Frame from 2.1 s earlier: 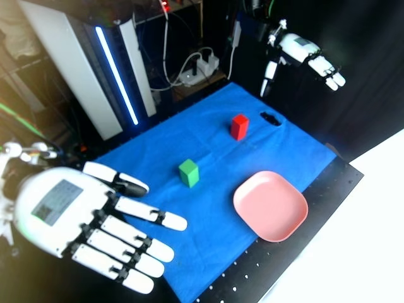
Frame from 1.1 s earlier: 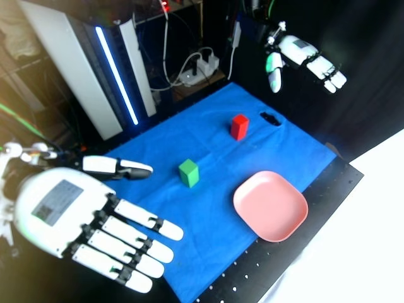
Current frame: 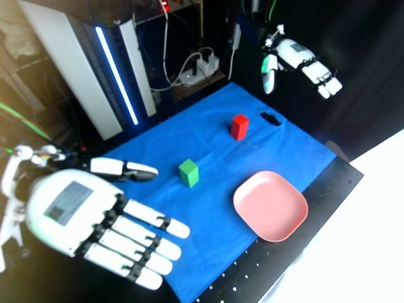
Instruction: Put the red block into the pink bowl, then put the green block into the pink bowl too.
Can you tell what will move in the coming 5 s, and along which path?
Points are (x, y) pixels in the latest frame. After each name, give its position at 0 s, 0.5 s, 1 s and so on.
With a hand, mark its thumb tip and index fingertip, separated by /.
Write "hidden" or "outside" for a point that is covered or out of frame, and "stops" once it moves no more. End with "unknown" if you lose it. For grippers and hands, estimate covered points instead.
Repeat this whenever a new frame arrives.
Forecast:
left robot hand: (157, 174)/(188, 233) (160, 169)/(193, 230) (162, 170)/(195, 226) (163, 170)/(197, 225) (164, 171)/(199, 224) (165, 171)/(201, 221) (165, 170)/(202, 221) stops
right robot hand: (268, 93)/(327, 97) (259, 109)/(302, 119) (258, 110)/(302, 118) (254, 107)/(299, 116) (246, 104)/(292, 115) (236, 106)/(283, 115) (231, 110)/(274, 122) (227, 116)/(266, 131) (226, 120)/(257, 137) (230, 123)/(252, 138) (230, 122)/(247, 136)

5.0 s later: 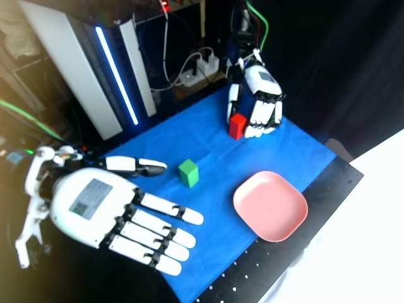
red block: (237, 126) (238, 126) (238, 126) (240, 125) (246, 124) (257, 124) (273, 125) (291, 124) (310, 119) (330, 121) (350, 129)
left robot hand: (166, 168)/(203, 220) (166, 167)/(202, 221) (166, 166)/(202, 221) (166, 165)/(202, 221) (166, 165)/(203, 220) (166, 165)/(203, 220) (167, 164)/(204, 221) (170, 165)/(206, 218) (178, 159)/(218, 205) (183, 151)/(226, 194) (185, 147)/(229, 189)
right robot hand: (230, 122)/(247, 136) (231, 122)/(247, 135) (233, 122)/(246, 135) (235, 121)/(247, 134) (241, 119)/(254, 132) (251, 117)/(265, 131) (265, 118)/(282, 132) (282, 115)/(301, 131) (298, 109)/(322, 125) (316, 110)/(344, 127) (334, 117)/(366, 135)

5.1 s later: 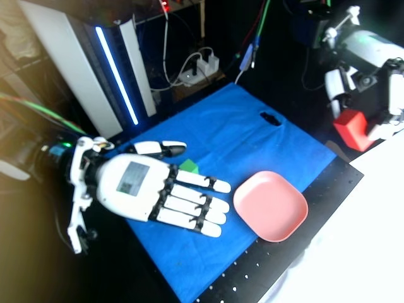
red block: (353, 130) (356, 148) (347, 162) (342, 170) (330, 178) (315, 186) (302, 193) (299, 196) (309, 195) (303, 200) (296, 205)
left robot hand: (186, 146)/(230, 188) (186, 146)/(230, 186) (188, 144)/(233, 183) (190, 142)/(235, 181) (190, 142)/(236, 180) (190, 141)/(236, 179) (190, 141)/(237, 178) (192, 140)/(238, 176) (193, 138)/(241, 175) (195, 136)/(243, 172) (197, 134)/(246, 169)
right robot hand: (338, 119)/(370, 137) (343, 141)/(370, 154) (336, 154)/(361, 170) (330, 161)/(357, 179) (317, 168)/(343, 188) (303, 175)/(328, 198) (291, 181)/(314, 206) (290, 182)/(311, 208) (298, 185)/(320, 208) (297, 187)/(326, 213) (297, 190)/(331, 217)

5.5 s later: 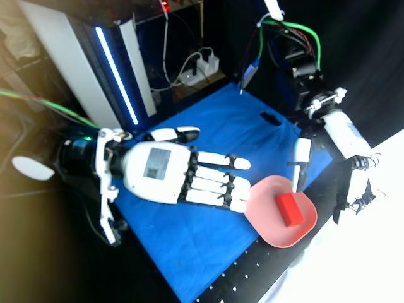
left robot hand: (199, 132)/(249, 165) (194, 140)/(241, 176) (188, 149)/(232, 187) (182, 154)/(223, 195) (176, 152)/(214, 192) (173, 157)/(209, 194) (171, 163)/(205, 195) (172, 167)/(203, 196) (175, 169)/(203, 195) (177, 170)/(205, 192) (179, 170)/(208, 187)
right robot hand: (296, 192)/(336, 222) (302, 177)/(338, 202) (307, 162)/(340, 182) (312, 148)/(341, 164) (314, 141)/(344, 154) (316, 136)/(349, 149) (317, 132)/(355, 144) (314, 125)/(352, 137) (312, 118)/(350, 128) (312, 113)/(350, 122) (309, 117)/(345, 126)

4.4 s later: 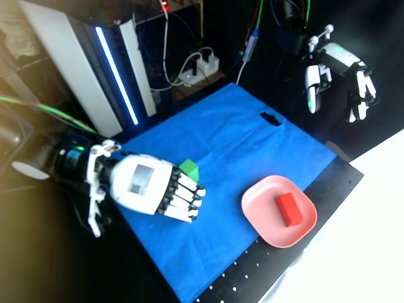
left robot hand: (176, 170)/(205, 193) (178, 170)/(207, 188) (180, 169)/(204, 187) (181, 169)/(205, 186) (182, 169)/(209, 185) (183, 169)/(211, 182) (184, 169)/(207, 181) (185, 170)/(208, 182) (189, 174)/(214, 184) (207, 185)/(233, 197) (226, 199)/(254, 212)
right robot hand: (313, 112)/(352, 121) (310, 116)/(346, 125) (308, 118)/(344, 127) (306, 119)/(342, 128) (305, 119)/(340, 129) (304, 120)/(338, 130) (302, 121)/(336, 131) (300, 121)/(334, 131) (300, 121)/(334, 131) (298, 121)/(332, 131) (294, 122)/(328, 133)

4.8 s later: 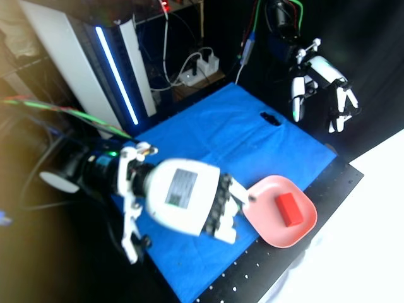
left robot hand: (218, 192)/(244, 204) (239, 211)/(268, 225) (259, 225)/(287, 239) (271, 219)/(298, 232) (279, 218)/(306, 231) (279, 221)/(308, 236) (275, 218)/(321, 237) (276, 207)/(324, 226) (262, 191)/(306, 209) (237, 174)/(278, 199) (223, 163)/(268, 192)
right robot hand: (297, 121)/(331, 131) (290, 123)/(324, 135) (288, 126)/(321, 138) (287, 127)/(320, 139) (287, 129)/(319, 141) (287, 130)/(320, 143) (287, 130)/(320, 143) (286, 130)/(319, 142) (284, 126)/(317, 139) (281, 124)/(313, 136) (283, 119)/(330, 128)

